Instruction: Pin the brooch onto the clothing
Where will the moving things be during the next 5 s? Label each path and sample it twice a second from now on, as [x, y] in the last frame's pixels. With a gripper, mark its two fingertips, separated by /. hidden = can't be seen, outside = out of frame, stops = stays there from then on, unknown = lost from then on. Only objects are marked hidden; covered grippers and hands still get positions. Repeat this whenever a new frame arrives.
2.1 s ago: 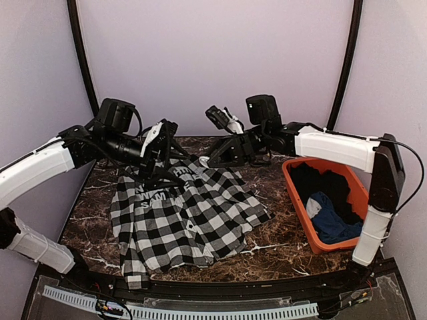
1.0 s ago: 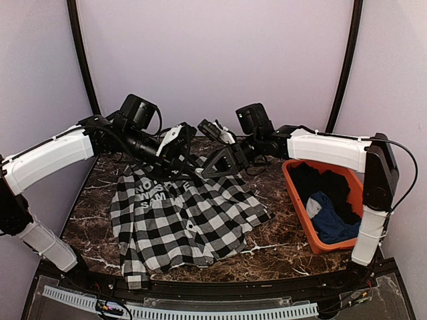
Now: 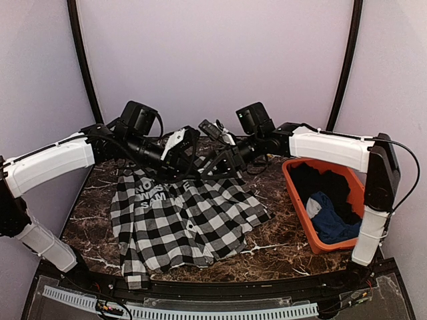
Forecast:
round white brooch: [203, 173] [190, 165] [192, 161] [192, 160] [191, 159] [191, 160] [204, 160] [203, 163] stops
robot's left gripper: [201, 175]/[201, 177] [187, 167]/[188, 168] [190, 164]/[190, 165] [190, 163]/[190, 164] [190, 162]/[189, 163] [190, 160]/[189, 168] [193, 151]/[193, 157] [199, 165]/[200, 167] [200, 163]/[199, 163] stops
robot's right gripper: [203, 177]/[197, 174] [210, 182]/[209, 173] [200, 172]/[199, 163] [196, 167]/[196, 162] [194, 164]/[194, 162] [195, 164]/[195, 163] [207, 165]/[207, 164] [207, 167]/[207, 166] [206, 169]/[206, 168] [205, 167]/[205, 166] [204, 165]/[204, 164]

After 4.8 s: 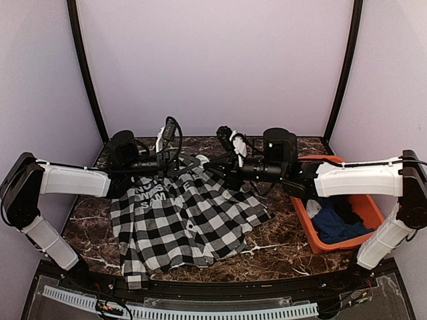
round white brooch: [202, 162] [200, 161] [199, 159] [201, 157] [198, 160] [196, 163] [194, 161] [193, 160] [190, 160] [188, 157] [189, 157]
robot's left gripper: [200, 163]/[199, 163] [198, 160]/[198, 161] [195, 160]/[194, 161] [191, 157]/[190, 159] [192, 162]/[192, 163] [193, 163]/[193, 163] [193, 162]/[193, 162] [191, 161]/[192, 162] [193, 163]/[195, 165] [190, 157]/[190, 159] [189, 154]/[188, 154]
robot's right gripper: [204, 166]/[205, 165] [202, 163]/[203, 163] [201, 163]/[202, 162] [203, 162]/[204, 161] [201, 164]/[202, 163] [198, 168]/[199, 167] [198, 166]/[198, 166] [196, 165]/[196, 164] [193, 164]/[193, 164] [190, 160]/[191, 159] [195, 163]/[195, 162]

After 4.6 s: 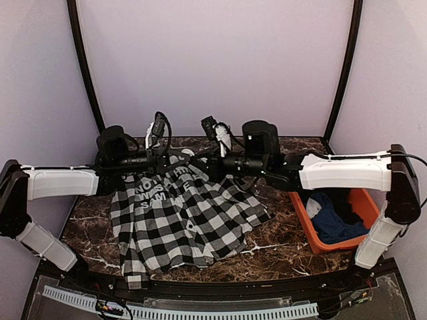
round white brooch: [187, 156] [189, 157] [191, 159] [192, 159] [192, 157] [193, 155] [195, 160] [191, 156] [188, 153] [192, 148] [193, 150]
robot's left gripper: [190, 157]/[189, 158] [190, 154]/[189, 154] [190, 154]/[188, 154] [190, 155]/[188, 154] [189, 155]/[189, 154] [191, 156]/[191, 156] [193, 161]/[194, 161] [189, 157]/[191, 159] [184, 156]/[189, 160] [183, 148]/[181, 153] [183, 157]/[185, 158]

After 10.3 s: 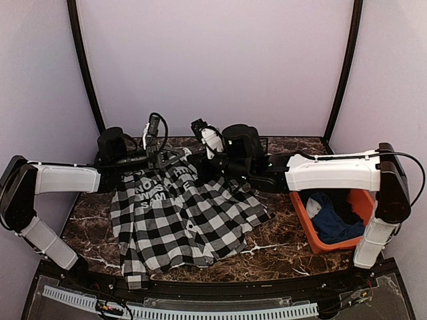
round white brooch: [185, 155] [188, 159] [190, 162] [192, 165] [194, 167] [196, 162] [198, 156] [191, 161] [193, 156] [195, 153] [194, 153]
robot's left gripper: [184, 154]/[184, 154] [187, 159]/[188, 159] [189, 163]/[190, 164] [191, 166]/[192, 167] [191, 168]/[194, 172] [193, 155]/[187, 161] [194, 159]/[188, 160] [195, 160]/[191, 158] [195, 157]/[190, 155] stops
robot's right gripper: [187, 159]/[188, 158] [191, 163]/[191, 163] [192, 168]/[193, 167] [194, 170]/[194, 169] [194, 172]/[194, 172] [199, 155]/[200, 155] [201, 159]/[202, 159] [193, 165]/[194, 164] [195, 160]/[196, 160] stops

